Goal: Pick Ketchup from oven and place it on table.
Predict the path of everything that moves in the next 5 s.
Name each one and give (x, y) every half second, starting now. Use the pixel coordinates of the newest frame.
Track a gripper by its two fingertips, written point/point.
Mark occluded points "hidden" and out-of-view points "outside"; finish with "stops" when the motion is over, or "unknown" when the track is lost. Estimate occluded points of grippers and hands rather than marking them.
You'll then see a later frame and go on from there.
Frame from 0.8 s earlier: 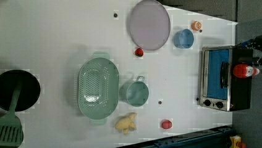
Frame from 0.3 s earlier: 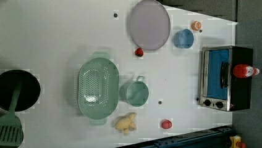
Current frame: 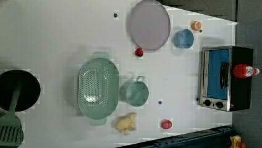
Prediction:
red ketchup bottle: (245, 71) (245, 71) (245, 71) (245, 71) (246, 71) (246, 72) (255, 69) (260, 59) (248, 54) (213, 61) (188, 68)
black two-finger gripper: outside outside (257, 64)/(258, 77) (253, 61)/(253, 81) (250, 63)/(249, 80) (247, 64)/(246, 79) (249, 65)/(248, 80) outside outside outside (177, 69)/(191, 80)

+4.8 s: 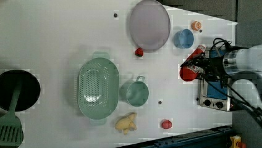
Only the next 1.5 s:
red ketchup bottle: (192, 66) (182, 72) (174, 77) (171, 78)
black two-finger gripper: (181, 66)/(196, 77) (171, 73)/(185, 83) (167, 74)/(179, 85) (174, 65)/(184, 80)

